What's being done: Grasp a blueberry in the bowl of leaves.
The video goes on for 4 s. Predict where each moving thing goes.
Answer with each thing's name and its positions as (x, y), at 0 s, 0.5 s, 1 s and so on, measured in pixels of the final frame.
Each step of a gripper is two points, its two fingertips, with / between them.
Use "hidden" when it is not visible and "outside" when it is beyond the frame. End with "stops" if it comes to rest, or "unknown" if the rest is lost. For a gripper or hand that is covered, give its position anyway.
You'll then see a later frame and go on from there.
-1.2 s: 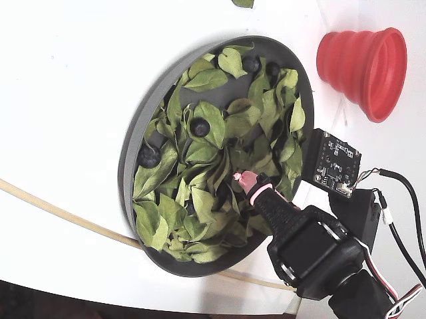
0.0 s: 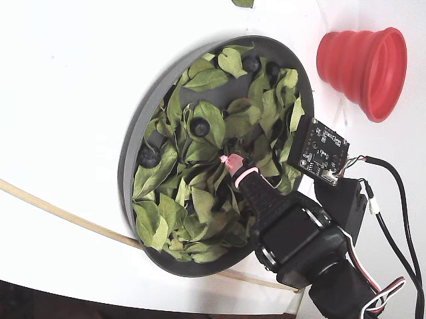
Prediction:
black gripper with pink fingertips: (224, 159)/(240, 177) (212, 147)/(229, 165) (199, 135)/(218, 153) (193, 128)/(212, 144) (190, 121)/(208, 137) (188, 115)/(206, 132) (185, 112)/(203, 129) (188, 111)/(203, 126) (191, 110)/(203, 124)

